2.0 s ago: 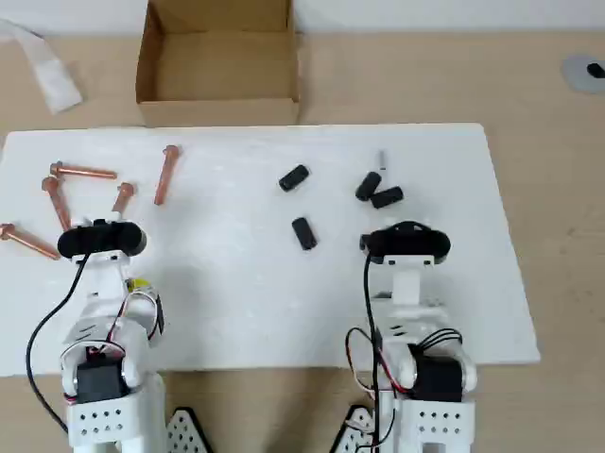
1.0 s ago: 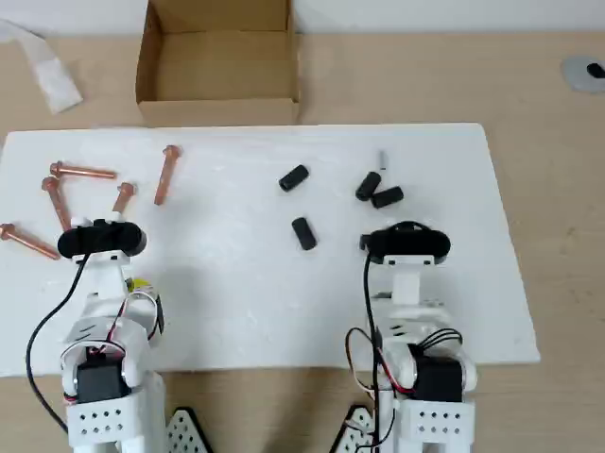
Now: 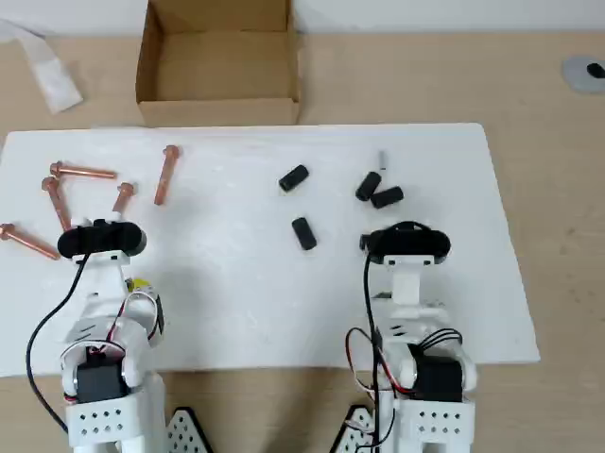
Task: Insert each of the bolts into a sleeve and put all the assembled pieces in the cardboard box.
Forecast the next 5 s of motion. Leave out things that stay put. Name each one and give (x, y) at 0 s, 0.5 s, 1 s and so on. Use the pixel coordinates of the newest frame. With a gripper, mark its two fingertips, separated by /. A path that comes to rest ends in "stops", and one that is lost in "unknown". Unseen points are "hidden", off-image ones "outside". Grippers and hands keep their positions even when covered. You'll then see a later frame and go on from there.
copper bolt: (28, 242) (28, 242) (28, 242) (28, 242) (28, 242) (28, 242) (28, 242) (28, 242) (35, 236) (34, 236) (39, 249)
left gripper: (104, 251)/(115, 251) (104, 251)/(115, 251) (104, 251)/(115, 251) (88, 252)/(100, 251) (53, 251)/(67, 242) (6, 247)/(23, 226) (10, 247)/(28, 221) (16, 246)/(34, 224) (24, 238)/(32, 227) (24, 237)/(31, 227) (27, 246)/(37, 238)
right gripper: (399, 253)/(410, 253) (399, 253)/(410, 253) (399, 253)/(410, 253) (396, 253)/(407, 253) (383, 222)/(395, 221) (363, 172)/(376, 168) (337, 193)/(354, 182) (326, 203)/(345, 189) (325, 202)/(344, 188) (325, 202)/(344, 188) (306, 219)/(327, 204)

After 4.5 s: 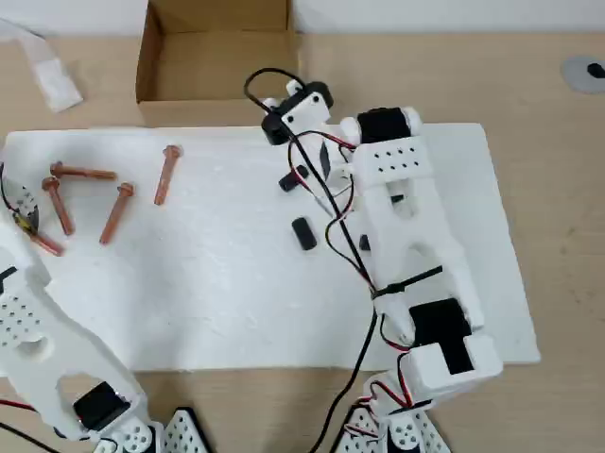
copper bolt: (34, 236) (39, 249) (43, 262) (39, 266) (34, 270) (31, 273) (31, 273) (29, 272) (25, 268) (60, 254) (123, 233)
black sleeve: (303, 233) (303, 233) (303, 233) (305, 232) (307, 232) (308, 231) (309, 232) (308, 229) (294, 199) (283, 191) (280, 209)
left gripper: (24, 237)/(31, 227) (27, 246)/(37, 238) (31, 255)/(43, 248) (27, 260)/(40, 252) (23, 264)/(37, 255) (21, 267)/(36, 258) (21, 267)/(36, 258) (18, 266)/(34, 257) (13, 262)/(29, 252) (46, 247)/(65, 237) (105, 225)/(128, 216)
right gripper: (325, 202)/(344, 188) (306, 219)/(327, 204) (287, 237)/(310, 221) (291, 236)/(313, 222) (295, 235)/(315, 223) (297, 235)/(316, 224) (298, 234)/(316, 224) (298, 230)/(315, 221) (288, 201)/(304, 191) (279, 195)/(295, 184) (273, 214)/(291, 201)

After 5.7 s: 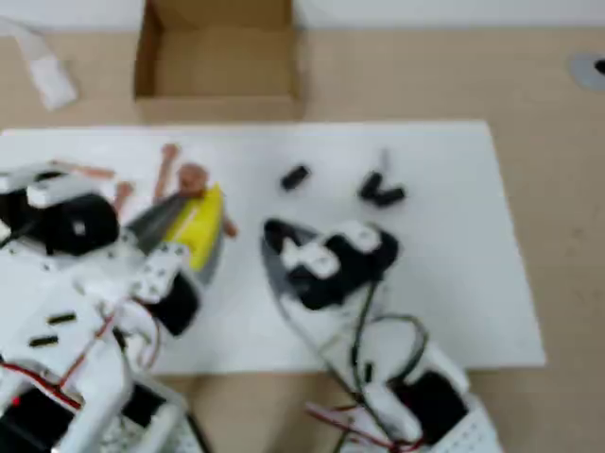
copper bolt: (210, 204) (230, 209) (242, 211) (242, 209) (242, 206) (244, 209) (247, 212) (249, 216) (249, 220) (250, 232) (259, 257)
black sleeve: (276, 235) (268, 241) (263, 244) (261, 244) (259, 244) (260, 245) (261, 247) (261, 249) (260, 250) (261, 253) (263, 264)
left gripper: (188, 193)/(216, 186) (208, 196)/(237, 192) (220, 195)/(248, 194) (220, 191)/(248, 189) (220, 186)/(248, 185) (223, 188)/(250, 188) (227, 192)/(253, 193) (230, 196)/(255, 198) (229, 198)/(255, 200) (228, 204)/(257, 206) (226, 227)/(264, 234)
right gripper: (265, 241)/(285, 225) (256, 245)/(273, 228) (251, 248)/(266, 229) (249, 249)/(264, 229) (248, 250)/(261, 228) (249, 252)/(262, 230) (250, 253)/(264, 231) (250, 255)/(264, 232) (249, 257)/(263, 233) (250, 259)/(265, 234) (251, 264)/(268, 240)

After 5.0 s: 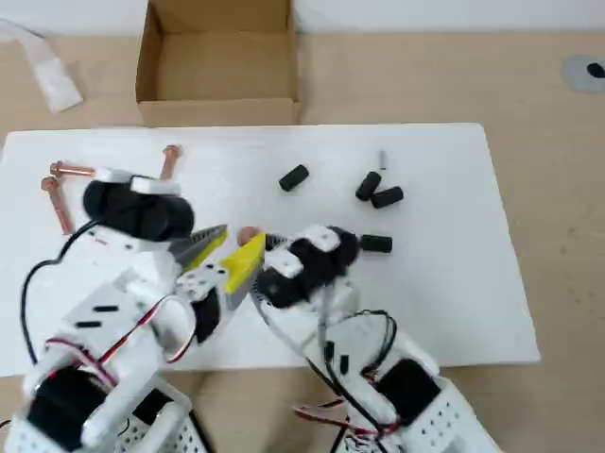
copper bolt: (259, 257) (251, 158) (244, 59) hidden hidden hidden hidden (272, 89) stops
black sleeve: (263, 264) (254, 164) (246, 64) hidden hidden hidden hidden hidden hidden hidden hidden
left gripper: (226, 227)/(264, 234) (165, 233)/(189, 235) (104, 238)/(113, 237) (106, 241)/(115, 240) (107, 244)/(117, 244) (107, 245)/(118, 245) (74, 235)/(92, 232) (43, 209)/(63, 199) (39, 195)/(56, 179) (40, 192)/(58, 171) (44, 201)/(64, 181)
right gripper: (251, 264)/(268, 240) (242, 166)/(261, 149) (233, 68)/(254, 59) (242, 73)/(261, 66) (251, 78)/(268, 73) (253, 80)/(275, 74) (257, 78)/(282, 71) (270, 83)/(293, 76) (275, 87)/(298, 81) stops

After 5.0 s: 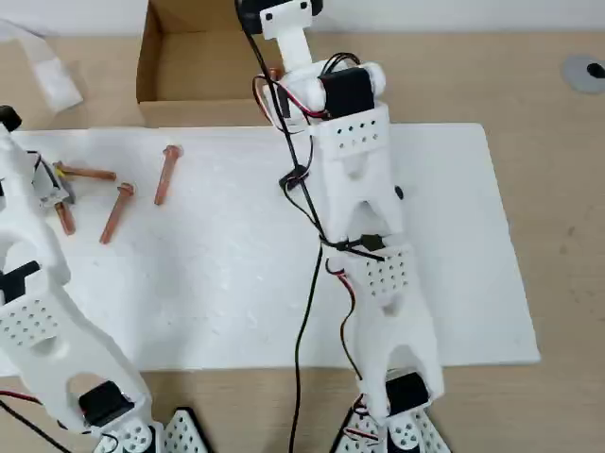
copper bolt: (58, 205) (66, 203) (61, 211) (62, 221) (63, 235) (66, 261) (69, 268) (70, 269) (68, 270) (67, 271) (62, 265)
black sleeve: (376, 243) (376, 243) (376, 243) hidden hidden hidden (376, 243) (376, 243) hidden (375, 245) (352, 232)
left gripper: (44, 201)/(64, 181) (58, 203)/(71, 196) (53, 208)/(65, 202) (54, 219)/(67, 214) (55, 233)/(69, 228) (57, 251)/(73, 247) (61, 259)/(80, 254) (62, 261)/(81, 257) (61, 262)/(80, 259) (60, 262)/(78, 259) (52, 256)/(71, 250)
right gripper: (273, 88)/(296, 81) (273, 88)/(296, 81) (273, 88)/(296, 81) (291, 153)/(313, 143) (308, 207)/(329, 193) (340, 223)/(351, 200) (373, 244)/(377, 218) (373, 257)/(375, 230) (372, 259)/(375, 235) (372, 254)/(375, 237) (349, 240)/(356, 224)

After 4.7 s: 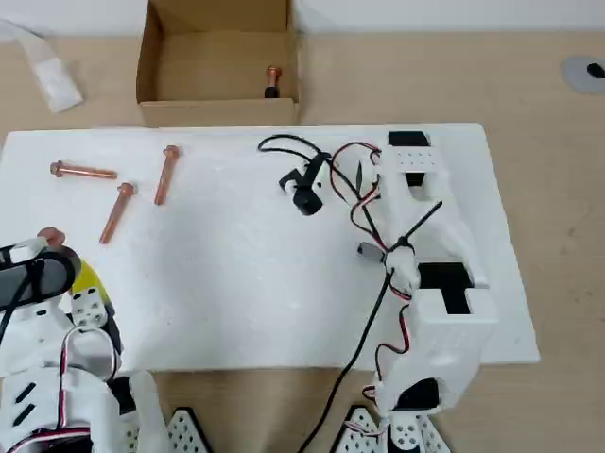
copper bolt: (66, 271) (59, 260) (54, 254) (43, 235) (130, 224) (166, 218) (202, 212) (214, 213) (223, 214) (231, 210) (232, 210)
black sleeve: (373, 248) (334, 217) (310, 199) (260, 233) (241, 241) stops
left gripper: (59, 261)/(78, 258) (47, 250)/(65, 243) (39, 243)/(56, 235) (27, 226)/(45, 216) (117, 214)/(139, 210) (152, 206)/(176, 204) (188, 199)/(213, 198) (200, 199)/(224, 199) (208, 201)/(231, 200) (215, 196)/(238, 196) (216, 195)/(239, 196)
right gripper: (371, 257)/(373, 240) (330, 226)/(341, 211) (303, 206)/(320, 193) (252, 242)/(270, 226) (232, 249)/(252, 232) stops

